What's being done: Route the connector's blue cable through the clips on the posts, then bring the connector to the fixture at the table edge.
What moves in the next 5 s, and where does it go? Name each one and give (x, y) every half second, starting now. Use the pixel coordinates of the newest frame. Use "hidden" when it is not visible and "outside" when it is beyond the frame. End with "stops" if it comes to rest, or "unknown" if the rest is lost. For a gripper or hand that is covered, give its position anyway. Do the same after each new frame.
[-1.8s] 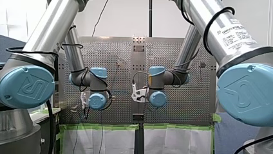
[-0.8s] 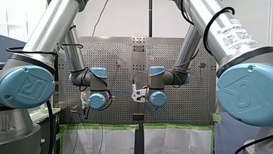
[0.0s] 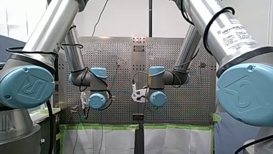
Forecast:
thin blue cable with connector: (104, 106) (104, 106) (104, 106) (104, 107) (105, 109) (104, 109) (103, 109) (102, 108) (103, 103) (102, 99) (100, 96)
robot's left gripper: (107, 94) (107, 94) (107, 94) (107, 94) (108, 99) (108, 100) (110, 96) (109, 94) (108, 86) (108, 76) (106, 76)
robot's right gripper: (146, 91) (146, 91) (146, 91) (146, 91) (146, 91) (145, 92) (146, 106) (145, 107) (141, 92) (144, 85) (144, 81)

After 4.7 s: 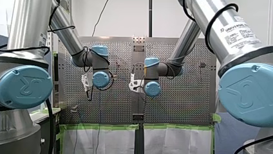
thin blue cable with connector: (102, 97) (100, 96) (100, 94) (99, 92) (99, 90) (97, 89) (97, 89) (99, 88) (100, 88) (101, 88) (102, 88)
robot's left gripper: (107, 76) (105, 76) (104, 74) (103, 71) (104, 67) (100, 66) (104, 66) (104, 65) (105, 64) (107, 66) (108, 67)
robot's right gripper: (145, 84) (143, 77) (143, 71) (143, 68) (144, 65) (145, 64) (146, 63) (148, 64) (147, 63) (148, 64) (149, 66)

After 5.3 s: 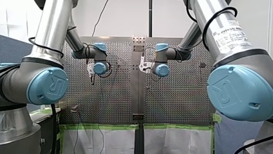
robot's right gripper: (150, 66) (150, 65) (148, 65) (149, 64) (151, 63) (155, 63) stops

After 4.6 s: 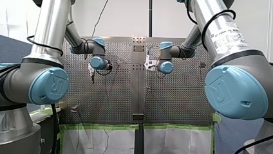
thin blue cable with connector: (106, 87) (105, 87) (107, 87) (111, 88) stops
robot's left gripper: (110, 67) (109, 68) (111, 67) (112, 67) (112, 66) (112, 67) (114, 61) (113, 63) stops

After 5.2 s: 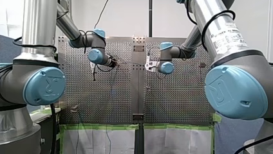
robot's left gripper: (114, 63) (117, 62) (124, 64) (124, 62) (124, 65) (124, 65) (125, 64) stops

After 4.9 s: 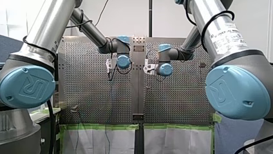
thin blue cable with connector: (112, 88) (112, 88) (112, 88) (112, 88) (112, 89) (113, 89) (113, 90) (114, 91) (114, 92) stops
robot's left gripper: (126, 64) (126, 64) (126, 65) (127, 65) (127, 65) (127, 69) (127, 73) (128, 78) (129, 81) (132, 82) (133, 87)
robot's right gripper: (154, 70) (154, 70) (154, 70) (154, 70) (155, 71) (155, 72) (155, 76) (155, 79) (156, 83) (160, 88) (162, 89)

